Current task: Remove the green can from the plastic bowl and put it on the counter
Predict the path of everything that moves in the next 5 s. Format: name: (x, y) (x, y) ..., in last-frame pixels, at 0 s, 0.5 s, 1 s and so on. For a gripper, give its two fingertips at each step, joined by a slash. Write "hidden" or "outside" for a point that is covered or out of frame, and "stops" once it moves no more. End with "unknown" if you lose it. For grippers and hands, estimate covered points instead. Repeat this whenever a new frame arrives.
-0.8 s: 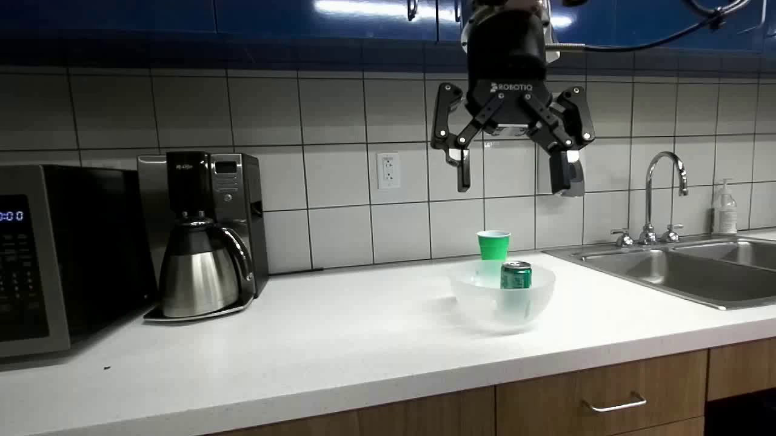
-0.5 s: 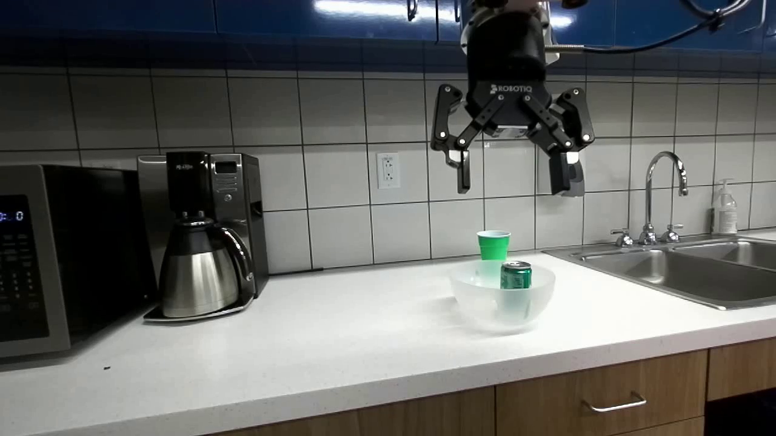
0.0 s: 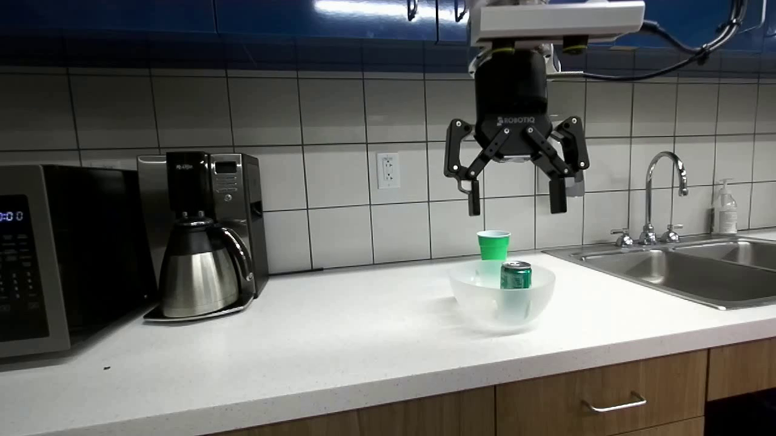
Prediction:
gripper: (554, 213)/(479, 216) (564, 230)/(498, 238) (583, 242)/(519, 250) (588, 245)/(528, 250) (569, 262)/(514, 263) (538, 267)/(489, 267) (530, 274)/(483, 274) (533, 273)/(487, 274) (533, 274)/(487, 274) (525, 278)/(494, 278) (517, 273)/(486, 273)

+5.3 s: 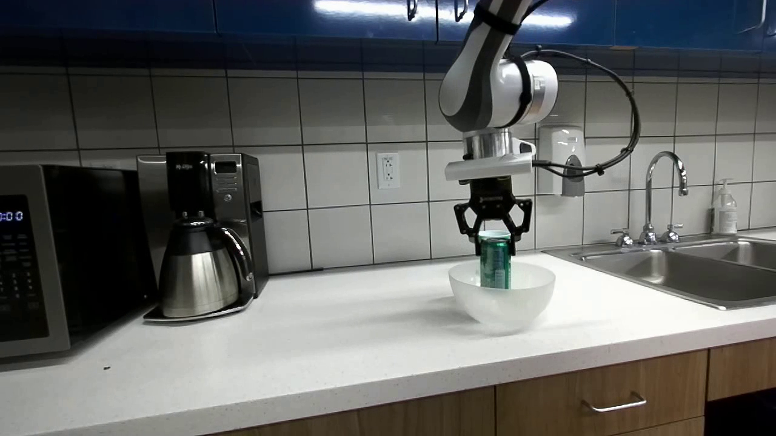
green soda can: (495, 264) (511, 238) (544, 234) (584, 240) (624, 246) (631, 258) (633, 270) (635, 283) (638, 288) stops
gripper: (512, 255)/(481, 256) (522, 225)/(491, 228) (565, 209)/(533, 215) (612, 207)/(578, 214) (644, 228)/(608, 233) (651, 255)/(614, 258) (655, 266)/(618, 268) (654, 271)/(617, 272) (663, 272)/(614, 273) (667, 268)/(612, 272) (660, 250)/(605, 257)

